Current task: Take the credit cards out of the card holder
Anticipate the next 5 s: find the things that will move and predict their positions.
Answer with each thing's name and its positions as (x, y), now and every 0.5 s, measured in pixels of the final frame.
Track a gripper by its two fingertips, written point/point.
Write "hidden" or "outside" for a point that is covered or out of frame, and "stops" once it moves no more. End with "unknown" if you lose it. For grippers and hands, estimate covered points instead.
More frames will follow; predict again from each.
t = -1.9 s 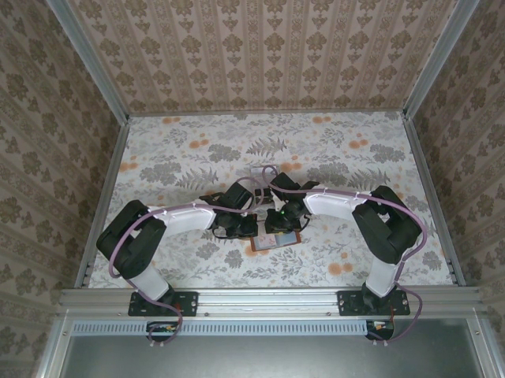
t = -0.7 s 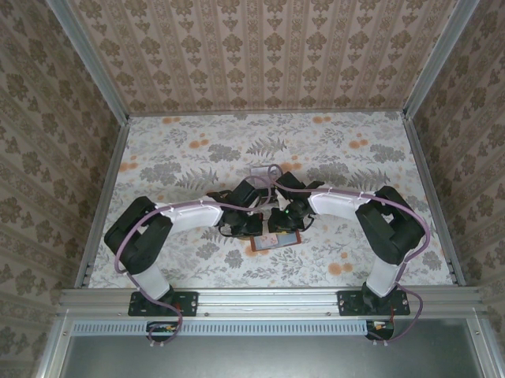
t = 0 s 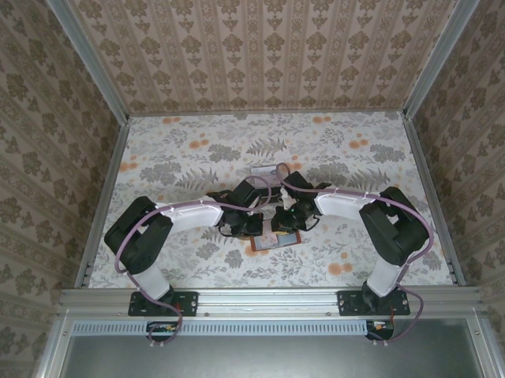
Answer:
pink credit card: (269, 232) (271, 231) (279, 229) (280, 229) (279, 230) (279, 228) (281, 219) (281, 202) (276, 182) (267, 176) (267, 179)
robot's left gripper: (259, 234)/(259, 234) (259, 234)/(259, 234) (259, 234)/(259, 234) (259, 234)/(259, 234) (256, 234)/(256, 234) (252, 236)/(252, 236) (247, 238)/(248, 238) (246, 232)/(246, 232) (244, 234)/(244, 234) (241, 233)/(242, 233) (240, 233)/(240, 233)
robot's right gripper: (273, 232)/(275, 232) (276, 228)/(277, 228) (289, 224)/(289, 224) (282, 227)/(284, 227) (281, 227)/(283, 228) (282, 226)/(283, 226) (283, 216)/(284, 215) (286, 201)/(286, 201) (283, 186)/(284, 185) (277, 175)/(277, 175) (272, 173)/(272, 173)

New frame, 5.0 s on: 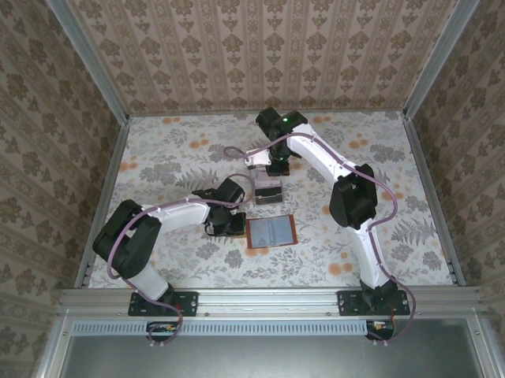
robot's left gripper: (240, 233)/(240, 233) (239, 233)/(240, 233) (239, 233)/(239, 233) (239, 233)/(240, 233) (242, 237)/(243, 237) (241, 237)/(242, 237) (249, 234)/(249, 234) stops
robot's right gripper: (272, 174)/(272, 173) (269, 177)/(269, 176) (268, 178)/(268, 177) (267, 175)/(267, 172) (271, 172)/(274, 166) (271, 195)/(273, 194) (267, 220)/(269, 220) (258, 233)/(261, 234) (255, 238)/(260, 238) (259, 235)/(271, 234) (270, 232)/(285, 230)

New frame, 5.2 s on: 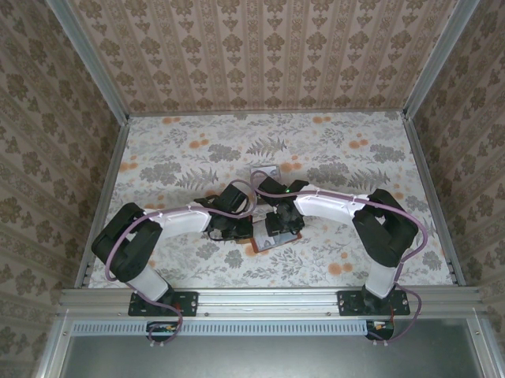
robot's right gripper: (274, 232)/(288, 229) (283, 233)/(299, 229) (283, 231)/(297, 227) (274, 227)/(279, 227) (266, 228)/(270, 228) (267, 230)/(272, 230) (269, 230)/(274, 230) stops

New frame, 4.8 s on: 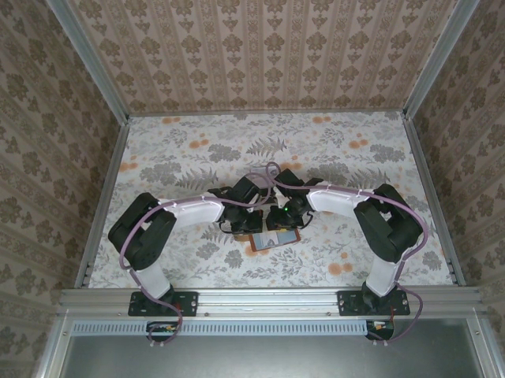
white credit card: (268, 234) (268, 234) (269, 232) (271, 231) (280, 224) (280, 205) (275, 185) (264, 172) stops
robot's left gripper: (259, 231)/(259, 231) (259, 232)/(259, 231) (259, 232)/(259, 232) (259, 232)/(259, 232) (256, 230)/(257, 230) (251, 223)/(252, 223) (239, 230)/(240, 230) (237, 229)/(238, 229) (234, 229)/(234, 229) (232, 230)/(232, 230) (230, 231)/(231, 230)
robot's right gripper: (270, 229)/(277, 230) (270, 230)/(277, 230) (270, 229)/(274, 229) (273, 225)/(273, 226) (282, 217)/(283, 217) (284, 203)/(284, 203) (282, 186)/(282, 185) (273, 173)/(273, 172) (267, 165)/(267, 164) (268, 169)/(268, 169) (267, 171)/(266, 166)

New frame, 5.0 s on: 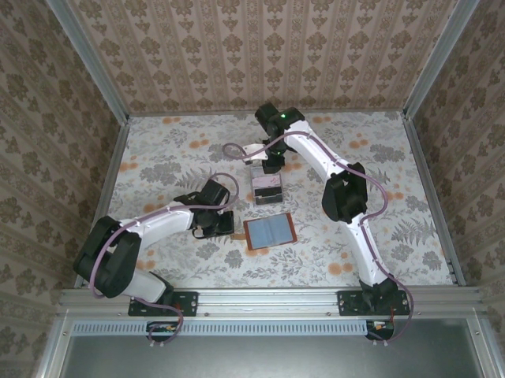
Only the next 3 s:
robot's left gripper: (230, 231)/(231, 230) (222, 227)/(229, 225) (192, 199)/(221, 200) (153, 187)/(181, 189) (144, 188)/(171, 185) (154, 181)/(180, 181) (154, 177)/(181, 178)
robot's right gripper: (267, 171)/(265, 166) (269, 169)/(269, 153) (292, 171)/(305, 146) (326, 180)/(351, 169) (333, 176)/(360, 172) (336, 173)/(364, 172) (336, 173)/(364, 172)

